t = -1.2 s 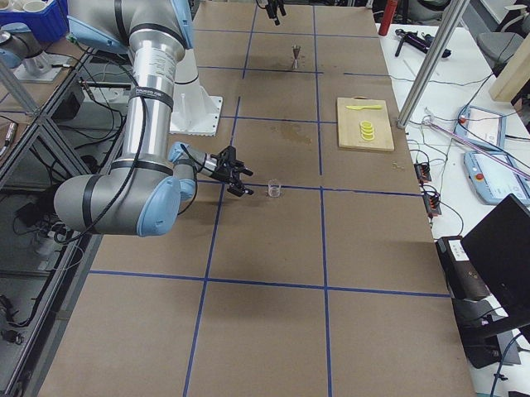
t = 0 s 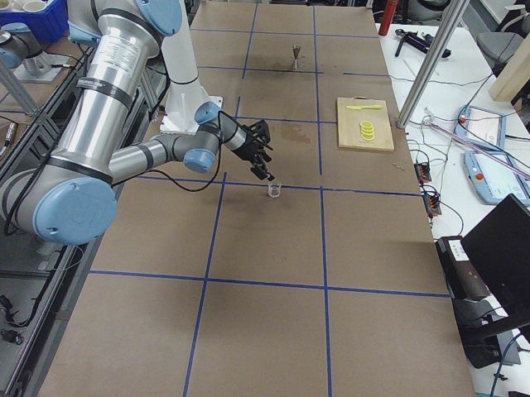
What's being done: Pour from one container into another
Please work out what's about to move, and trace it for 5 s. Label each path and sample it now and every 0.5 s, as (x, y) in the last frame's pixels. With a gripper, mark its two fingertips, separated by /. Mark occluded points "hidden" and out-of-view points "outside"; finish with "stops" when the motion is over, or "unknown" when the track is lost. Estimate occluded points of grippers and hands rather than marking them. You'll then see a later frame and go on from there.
robot's left gripper: outside/(308, 9) outside/(314, 6) outside/(325, 4) outside/(322, 2) outside/(307, 4) outside/(300, 5) outside/(297, 4) outside stops
robot's right gripper: (270, 162)/(273, 179) (283, 163)/(289, 182) (296, 176)/(305, 197) (295, 209)/(302, 233) (282, 226)/(289, 251) (283, 242)/(288, 269) (286, 248)/(287, 278) (288, 252)/(286, 283) (294, 258)/(291, 289) (295, 251)/(293, 281) (295, 250)/(294, 280)

